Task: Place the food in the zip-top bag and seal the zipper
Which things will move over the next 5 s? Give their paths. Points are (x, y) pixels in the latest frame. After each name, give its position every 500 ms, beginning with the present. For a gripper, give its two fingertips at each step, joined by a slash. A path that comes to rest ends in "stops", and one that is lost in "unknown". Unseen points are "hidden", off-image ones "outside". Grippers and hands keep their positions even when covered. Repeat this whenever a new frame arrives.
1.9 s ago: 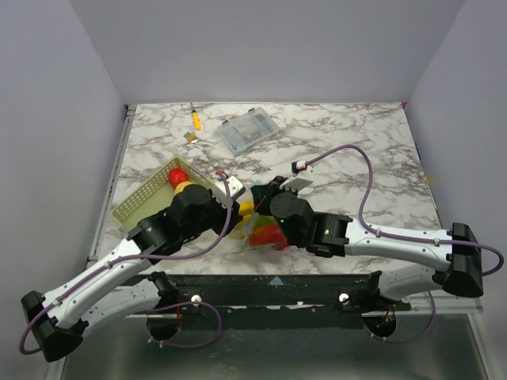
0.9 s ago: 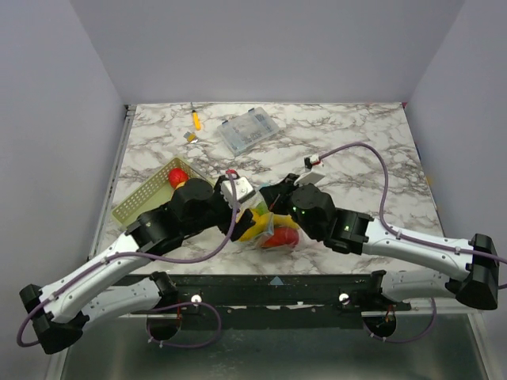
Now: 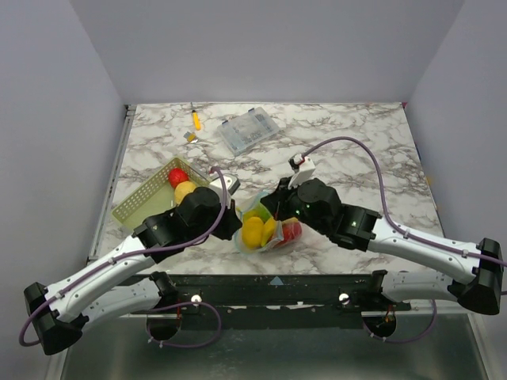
clear zip-top bag of toy food: (268, 224) (256, 223) (254, 214) (256, 214) (258, 214) (261, 212) (264, 211) (267, 210) (269, 211) stops
robot's left gripper: (241, 223)/(241, 223) (238, 193)/(238, 193) (228, 183)/(228, 183) (234, 196)/(234, 195) (234, 192)/(235, 191) (236, 190)/(236, 190) (215, 188)/(228, 183) (231, 186)/(244, 205) (243, 183)/(244, 196) (245, 186)/(245, 186) (245, 186)/(245, 186)
robot's right gripper: (262, 199)/(262, 199) (263, 205)/(263, 205) (251, 190)/(251, 190) (254, 212)/(254, 212) (234, 215)/(252, 201) (249, 213)/(258, 205) (266, 201)/(266, 201) (273, 199)/(273, 199) (270, 206)/(270, 206) (260, 206)/(267, 189) (241, 184)/(248, 170)

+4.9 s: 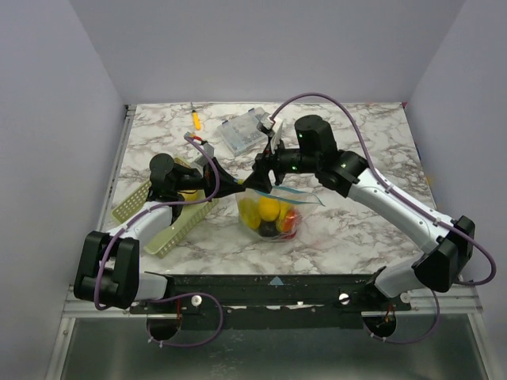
clear zip-top bag of toy food: (273, 211) (273, 211) (273, 211) (272, 212) (271, 214) (271, 214) (268, 212) (266, 210) (266, 210) (278, 202) (310, 192)
robot's left gripper: (245, 186)/(245, 186) (245, 186)/(245, 186) (244, 184)/(244, 184) (240, 181)/(240, 181) (237, 180)/(237, 180) (235, 179)/(235, 179) (235, 180)/(235, 180) (233, 177)/(233, 177) (234, 178)/(234, 178) (230, 165)/(238, 183) (233, 159)/(248, 179)
robot's right gripper: (243, 184)/(251, 169) (238, 185)/(241, 179) (240, 182)/(240, 182) (256, 188)/(256, 188) (282, 198)/(282, 198) (302, 208)/(302, 208) (309, 211)/(310, 209) (270, 199)/(281, 188) (261, 189)/(264, 186) (279, 182)/(279, 182) (340, 173)/(340, 173)

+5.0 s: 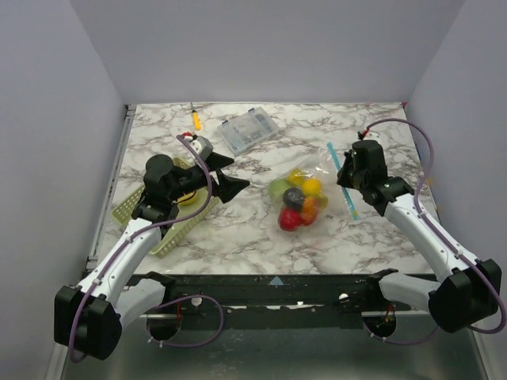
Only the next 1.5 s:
clear zip-top bag of toy food: (310, 192) (363, 195) (367, 197) (372, 200)
robot's left gripper: (233, 160)/(249, 180) (238, 162)/(254, 183) (236, 162)/(253, 181) (203, 133)/(228, 137)
robot's right gripper: (341, 174)/(341, 174) (396, 192)/(396, 192) (403, 190)/(413, 200) (380, 136)/(406, 149)

